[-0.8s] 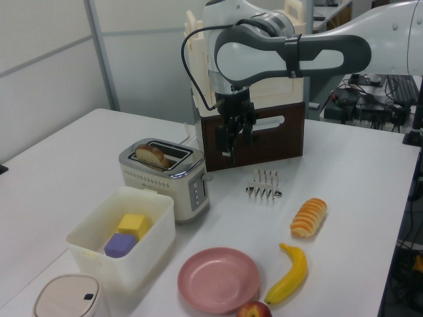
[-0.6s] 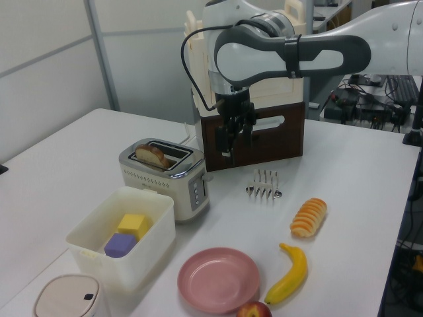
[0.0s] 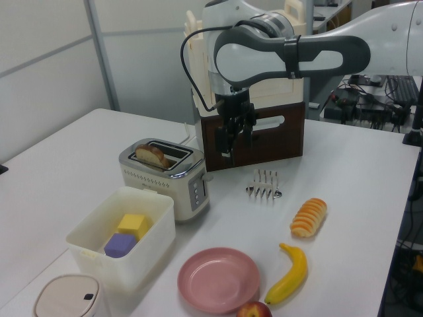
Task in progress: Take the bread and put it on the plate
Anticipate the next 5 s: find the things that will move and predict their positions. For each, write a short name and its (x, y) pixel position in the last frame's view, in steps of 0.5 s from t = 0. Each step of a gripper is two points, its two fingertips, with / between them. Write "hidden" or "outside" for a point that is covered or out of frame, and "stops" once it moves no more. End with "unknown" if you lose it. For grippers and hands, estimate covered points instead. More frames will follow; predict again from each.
slice of bread: (154, 170) (154, 170) (154, 170) (154, 170) (154, 170) (154, 170) (154, 170) (154, 170) (154, 170) (155, 167) (155, 137)
gripper: (247, 145)/(230, 163) (247, 145)/(230, 163) (247, 145)/(230, 163) (247, 145)/(230, 163) (248, 145)/(231, 163) (228, 143)/(210, 160) (203, 146)/(185, 161) (182, 131)/(163, 146) (174, 148)/(157, 166) (164, 154)/(155, 163) (157, 129)/(154, 131)

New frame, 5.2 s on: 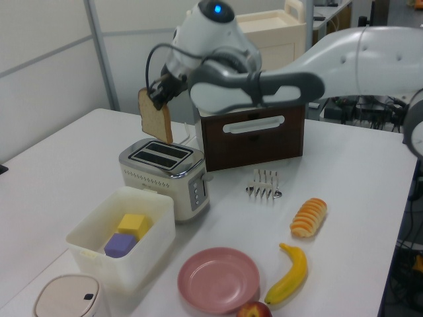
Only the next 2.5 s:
slice of bread: (155, 116) (187, 155) (204, 196) (197, 253) (200, 269) (216, 279)
gripper: (160, 107)/(157, 108) (190, 143)/(187, 144) (204, 174)/(202, 176) (193, 232)/(191, 234) (202, 244)/(193, 253) (215, 197)/(201, 218)

